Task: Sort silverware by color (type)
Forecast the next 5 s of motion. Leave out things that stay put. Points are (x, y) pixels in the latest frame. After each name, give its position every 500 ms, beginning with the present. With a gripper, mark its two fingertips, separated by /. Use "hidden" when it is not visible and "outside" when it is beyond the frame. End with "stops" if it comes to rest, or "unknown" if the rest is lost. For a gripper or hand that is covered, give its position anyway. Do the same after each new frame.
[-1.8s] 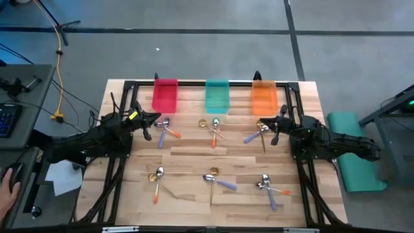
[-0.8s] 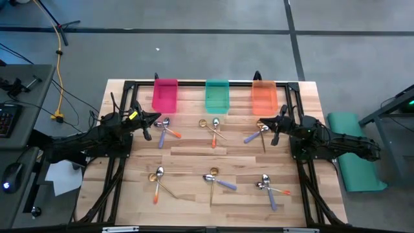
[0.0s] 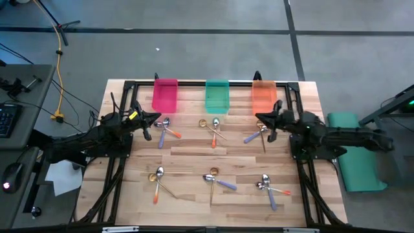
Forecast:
gold spoon: (213, 129) (213, 129) (213, 129) (213, 129) (213, 129) (213, 129) (213, 128) hidden (262, 98) stops
robot's right gripper: (254, 114)/(254, 114) (230, 115)/(230, 115) (213, 122)/(214, 120) (207, 127)/(209, 123) (208, 128)/(210, 124) (208, 128)/(209, 126) (208, 127)/(208, 127) (219, 109)/(219, 109) (248, 91)/(249, 90) (261, 89)/(262, 89) (261, 92)/(261, 92)

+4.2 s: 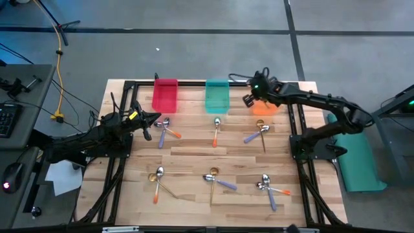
robot's left gripper: (161, 114)/(161, 114) (161, 114)/(161, 114) (161, 114)/(161, 114) (161, 114)/(161, 114) (161, 114)/(161, 114) (161, 114)/(161, 114) (161, 114)/(161, 114) (164, 123)/(164, 123) (167, 129)/(167, 129) (167, 125)/(167, 125) (167, 124)/(167, 124)
robot's right gripper: (254, 89)/(254, 89) (261, 93)/(261, 93) (261, 92)/(261, 92) (259, 95)/(260, 94) (259, 90)/(262, 88) (244, 93)/(244, 93) (231, 116)/(231, 116) (227, 132)/(227, 132) (220, 151)/(220, 151) (218, 174)/(219, 172) (220, 184)/(222, 178)

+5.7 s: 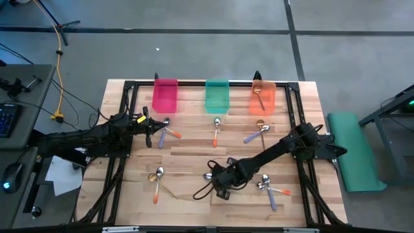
purple-handled spoon: (220, 181) (212, 174) (203, 168) (190, 142) (192, 133) (192, 126) (193, 124) (193, 124) (193, 124) (192, 124) (188, 114)
robot's left gripper: (167, 124)/(167, 124) (167, 124)/(167, 124) (167, 126)/(167, 128) (167, 126)/(167, 131) (167, 125)/(166, 133) (170, 120)/(169, 128) (177, 117)/(177, 126) (184, 119)/(183, 127) (186, 119)/(186, 127) (188, 121)/(188, 123) (191, 112)/(191, 112)
robot's right gripper: (221, 182)/(222, 180) (219, 180)/(219, 180) (203, 165)/(203, 165) (186, 143)/(186, 143) (184, 134)/(184, 133) (184, 124)/(184, 124) (184, 124)/(184, 123) (184, 124)/(184, 124) (184, 124)/(184, 124) (184, 124)/(184, 124) (185, 119)/(187, 115)

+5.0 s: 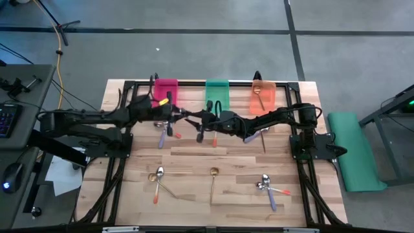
purple-handled spoon: (188, 114) hidden (164, 89) (164, 92) (164, 96) stops
robot's left gripper: (191, 112)/(191, 112) (171, 79)/(171, 79) (169, 82)/(169, 82) (169, 89)/(170, 89) (169, 93)/(169, 93) (168, 93)/(168, 93) (168, 95)/(169, 95) (169, 91)/(170, 92) (172, 83)/(172, 83) (177, 110)/(177, 110) (178, 131)/(178, 131)
robot's right gripper: (185, 119)/(187, 115) (197, 117)/(197, 117) (202, 118)/(202, 118) (202, 118)/(202, 118) (202, 118)/(202, 118) (202, 115)/(202, 115) (202, 113)/(202, 113) (202, 113)/(202, 113) (203, 117)/(203, 117) (225, 127)/(225, 127) (245, 151)/(245, 151)

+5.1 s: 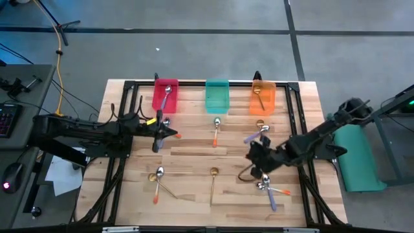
robot's right gripper: (246, 157)/(246, 156) (256, 183)/(258, 177) (259, 191)/(261, 185) (254, 187)/(256, 181) (256, 185)/(258, 182) (262, 189)/(264, 183) (263, 188)/(263, 186) (262, 188)/(263, 184) (264, 189)/(265, 185) (264, 190)/(264, 187) (263, 188)/(263, 187)

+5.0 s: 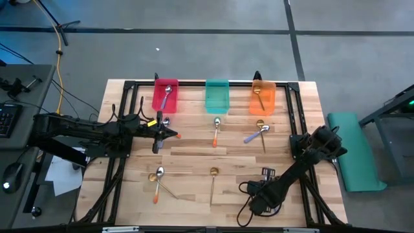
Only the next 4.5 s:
orange-handled spoon: hidden hidden (226, 146) hidden hidden hidden (219, 96) stops
robot's right gripper: (263, 188)/(263, 187) (251, 180)/(251, 180) (227, 155)/(227, 155) (213, 125)/(213, 125) (216, 89)/(216, 89) (218, 91)/(218, 91) (216, 93)/(216, 93) (209, 92)/(209, 92) (217, 111)/(217, 111) (232, 128)/(232, 128)

